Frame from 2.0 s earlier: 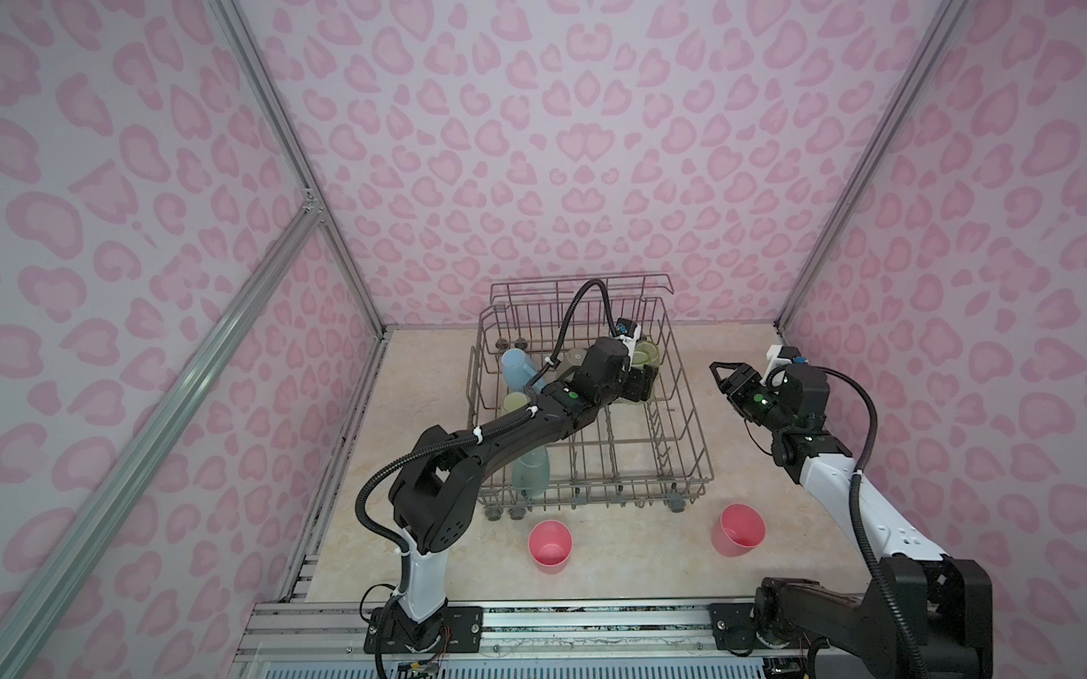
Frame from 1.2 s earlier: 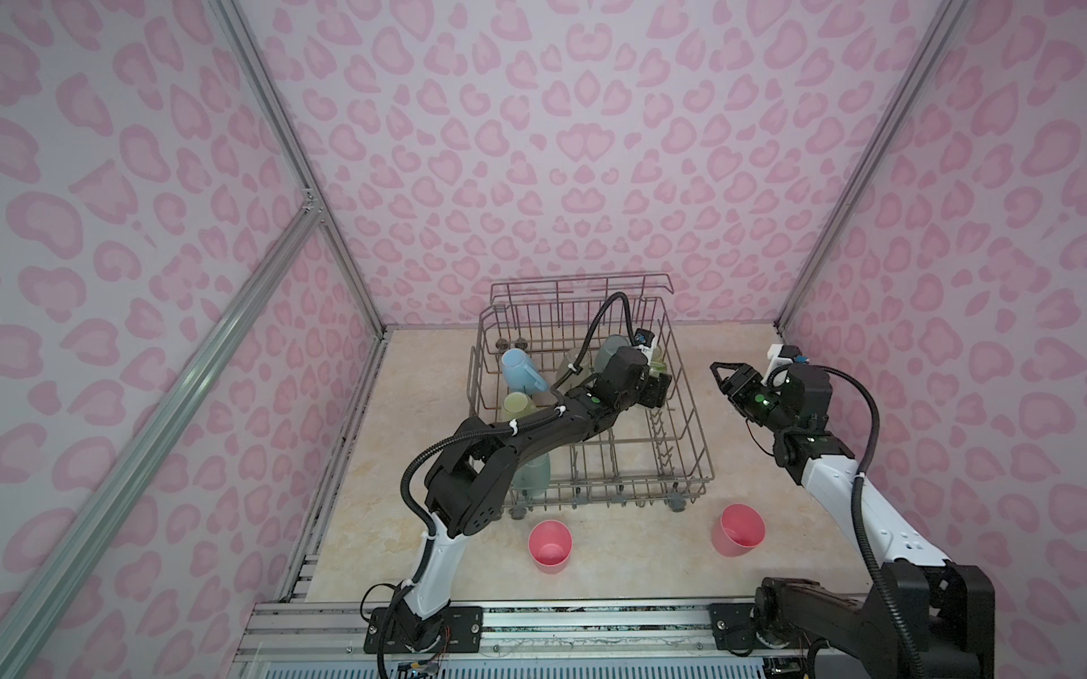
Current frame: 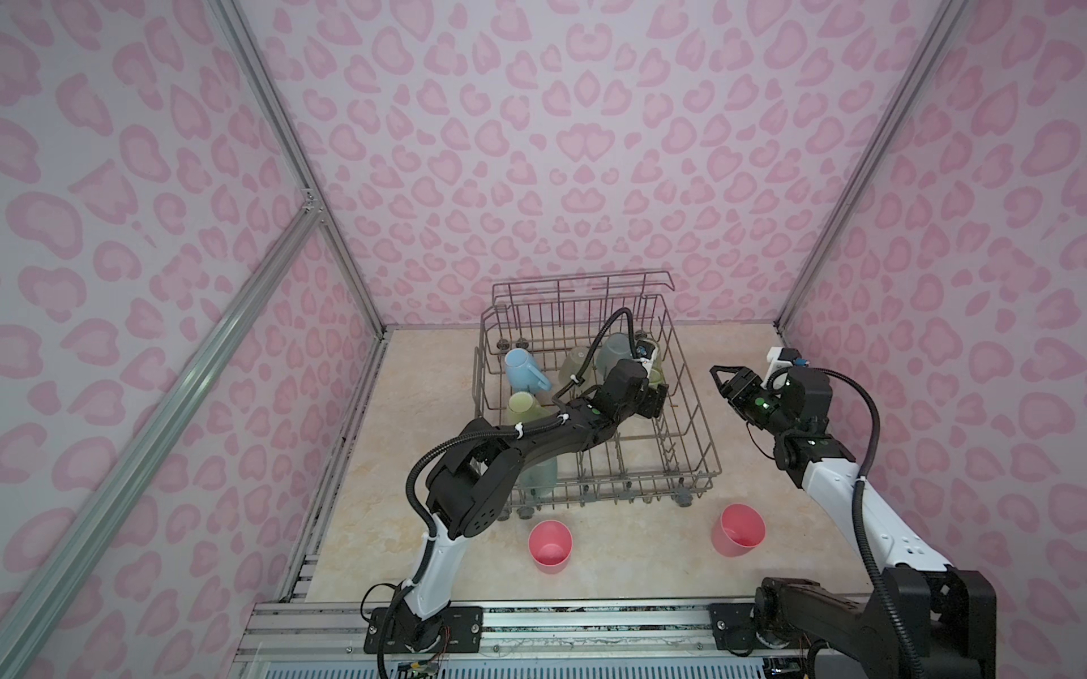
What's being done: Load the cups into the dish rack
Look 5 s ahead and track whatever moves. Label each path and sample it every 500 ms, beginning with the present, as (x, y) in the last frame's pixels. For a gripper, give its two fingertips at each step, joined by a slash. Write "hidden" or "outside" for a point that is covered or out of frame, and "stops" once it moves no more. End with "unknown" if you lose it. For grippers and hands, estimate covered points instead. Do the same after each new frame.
robot's left gripper: (639, 377)/(669, 389) (638, 385)/(667, 399) (638, 386)/(667, 399) (638, 386)/(669, 399) (638, 388)/(673, 402) (637, 386)/(672, 400) (638, 377)/(674, 390) (620, 354)/(660, 366) (569, 360)/(613, 368) (534, 423)/(576, 431) (539, 494)/(579, 508)
robot's right gripper: (713, 369)/(724, 382) (713, 368)/(724, 381) (710, 369)/(721, 382) (708, 370)/(719, 383) (706, 370)/(718, 383) (705, 370)/(717, 383) (704, 370)/(716, 383) (707, 367)/(720, 379) (695, 365)/(713, 374) (676, 373)/(698, 377) (680, 395)/(703, 398)

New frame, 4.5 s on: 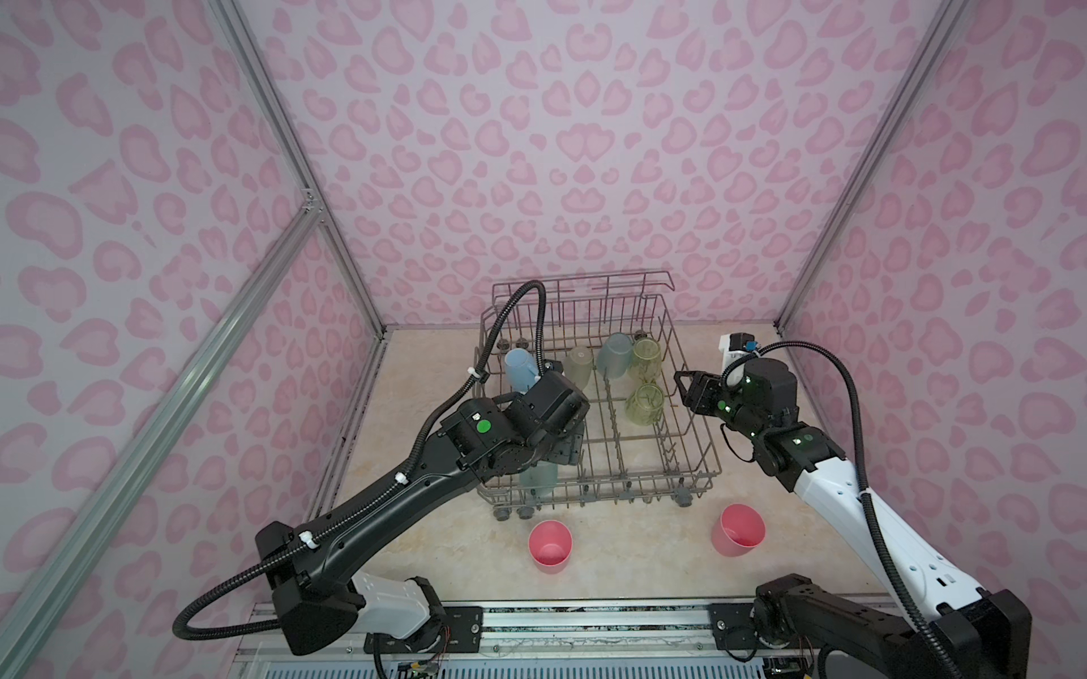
pink plastic cup: (550, 545) (550, 545) hidden hidden hidden hidden (577, 528) (595, 489) (595, 420) (596, 351) (593, 334)
robot's left gripper: (533, 427)/(575, 435) (541, 497)/(580, 512) (564, 528)/(595, 545) (559, 549)/(585, 565) (559, 558)/(575, 568) (574, 559)/(576, 561) (604, 549)/(606, 551) (623, 503)/(625, 504) (608, 406)/(610, 407) (594, 352)/(595, 352) (584, 334)/(585, 334)
robot's right gripper: (675, 374)/(697, 378) (681, 396)/(703, 398) (686, 400)/(709, 403) (687, 403)/(710, 406) (690, 403)/(713, 405) (693, 400)/(716, 403) (690, 403)/(714, 406) (690, 399)/(714, 402) (680, 365)/(703, 370) (655, 340)/(675, 348) (654, 309)/(667, 327)

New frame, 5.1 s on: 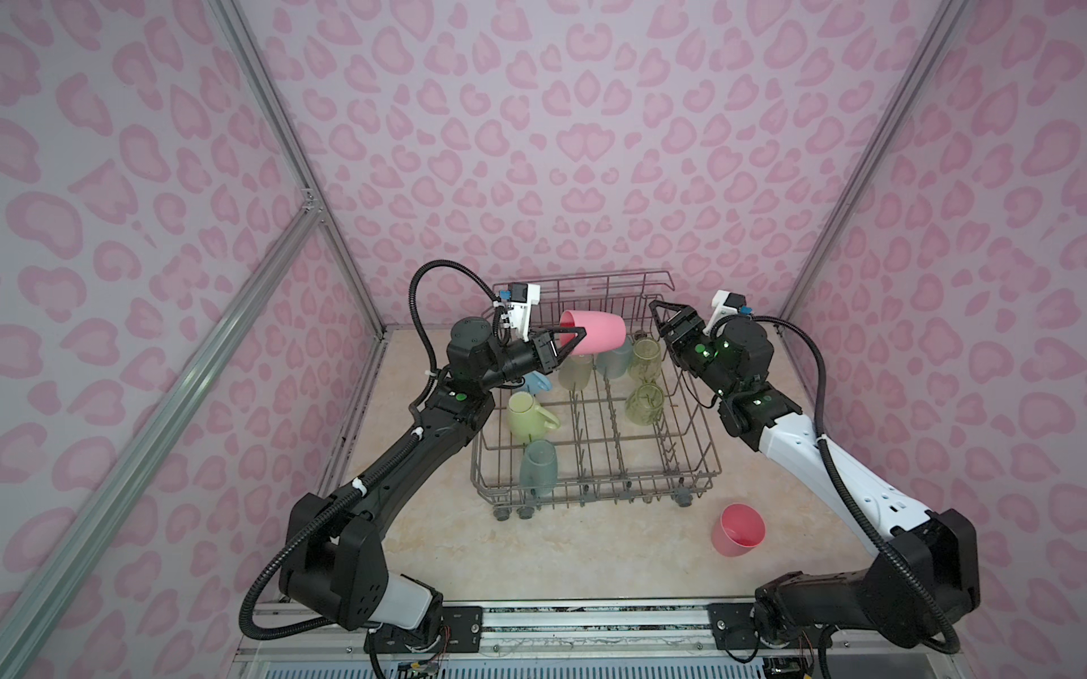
pink plastic cup: (593, 331) (593, 324) (596, 321) (598, 321) (601, 322) (606, 325) (613, 345) (617, 371) (617, 392) hidden hidden
robot's left gripper: (583, 331)/(584, 331) (583, 323)/(584, 323) (585, 321)/(586, 321) (588, 319)/(589, 319) (593, 321)/(594, 321) (588, 327)/(596, 325) (565, 346)/(585, 340) (537, 366)/(570, 358) (520, 377)/(557, 370) stops
robot's right gripper: (652, 304)/(662, 324) (634, 293)/(633, 321) (625, 293)/(622, 322) (615, 295)/(614, 324) (613, 297)/(612, 322) (615, 298)/(617, 318) (622, 316)/(637, 331) (610, 347)/(637, 352) (603, 362)/(631, 363) (594, 377)/(621, 376) (589, 383)/(622, 383)

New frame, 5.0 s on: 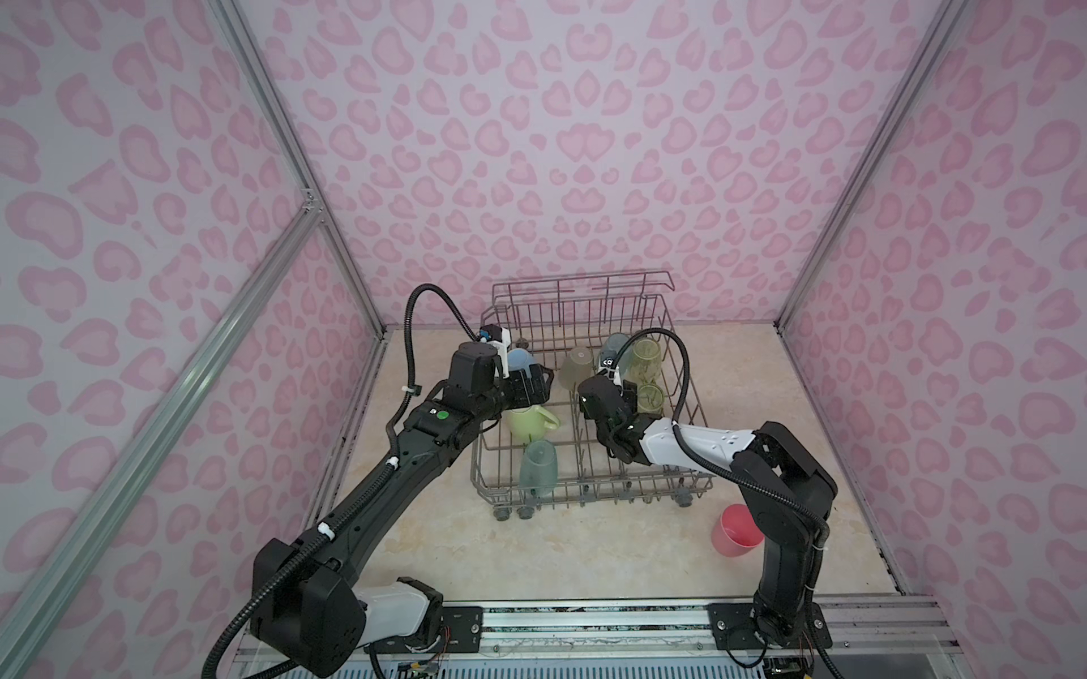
pink plastic cup: (737, 530) (737, 530) (737, 530) (737, 530) (737, 530) (737, 530) (737, 530) (739, 530) (752, 509) (766, 474) (769, 404)
robot's left gripper: (514, 379)/(553, 373) (512, 379)/(551, 373) (509, 384)/(549, 378) (534, 391)/(575, 399) (585, 428)/(619, 463) (592, 430)/(624, 470) (592, 430)/(624, 470) (591, 429)/(623, 469) (590, 429)/(623, 468) (586, 427)/(621, 463) (575, 392)/(613, 407)
robot's right gripper: (589, 383)/(622, 383) (589, 367)/(631, 366) (645, 354)/(684, 362) (722, 382)/(756, 406) (745, 450)/(771, 478) (737, 476)/(755, 500) (732, 493)/(746, 513) (733, 498)/(740, 509) (742, 493)/(743, 494) (762, 459)/(763, 460) (762, 391)/(763, 392)

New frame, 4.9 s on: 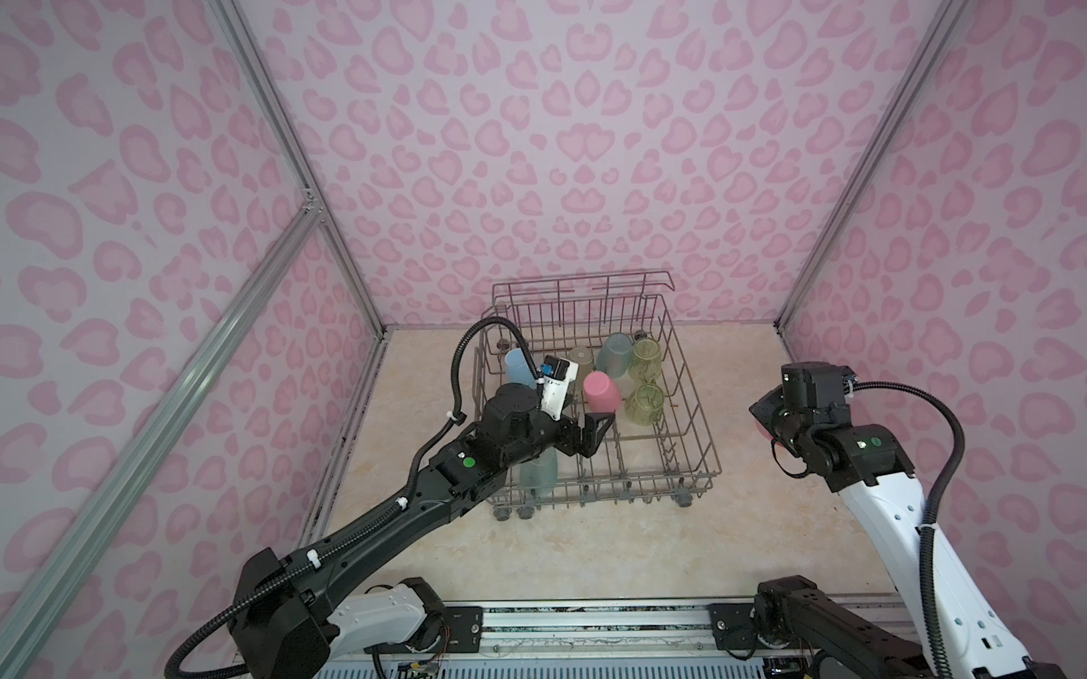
pink plastic cup: (780, 419) (727, 345) (665, 343) (618, 350) (594, 358) (577, 363) (569, 367) (567, 365) (561, 365) (554, 365) (565, 371)
robot's left gripper: (575, 398)/(614, 417) (563, 380)/(598, 377) (540, 378)/(569, 358) (537, 380)/(557, 350) (544, 383)/(558, 349) (547, 382)/(556, 346) (552, 377)/(559, 340) (555, 373)/(560, 340) (555, 368)/(558, 343) (542, 364)/(551, 341) (545, 363)/(567, 348)
robot's right gripper: (771, 407)/(772, 408) (714, 349)/(715, 349) (657, 350)/(658, 350) (614, 367)/(615, 367) (591, 379)/(592, 378) (580, 382)/(581, 381) (572, 386)/(573, 385) (567, 383)/(568, 382) (567, 383)/(568, 382) (579, 384)/(596, 371) (659, 343)/(683, 347)

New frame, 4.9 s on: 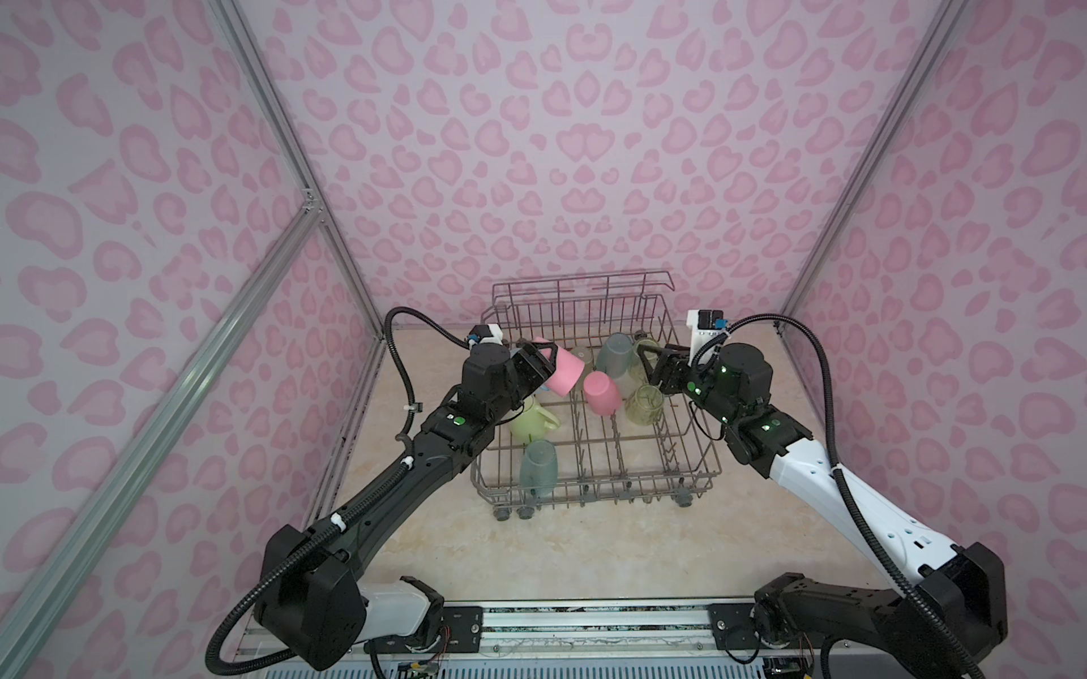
pink plastic cup: (557, 368) (596, 384) (615, 409) (614, 425) (613, 434) (612, 438) stops
robot's left gripper: (537, 365)/(556, 347) (584, 380)/(615, 381) (607, 402)/(637, 414) (604, 416)/(633, 428) (604, 419)/(634, 432) (597, 416)/(633, 431) (596, 394)/(642, 413) (519, 336)/(568, 338) (374, 366)/(417, 338) (352, 440)/(386, 404) (364, 458)/(397, 428)
robot's right gripper: (640, 347)/(664, 347) (708, 350)/(730, 364) (705, 355)/(725, 370) (708, 359)/(728, 373) (714, 358)/(734, 373) (717, 359)/(737, 373) (716, 357)/(746, 374) (729, 354)/(768, 372) (752, 370)/(797, 389) (766, 398)/(811, 421) (751, 405)/(795, 423)

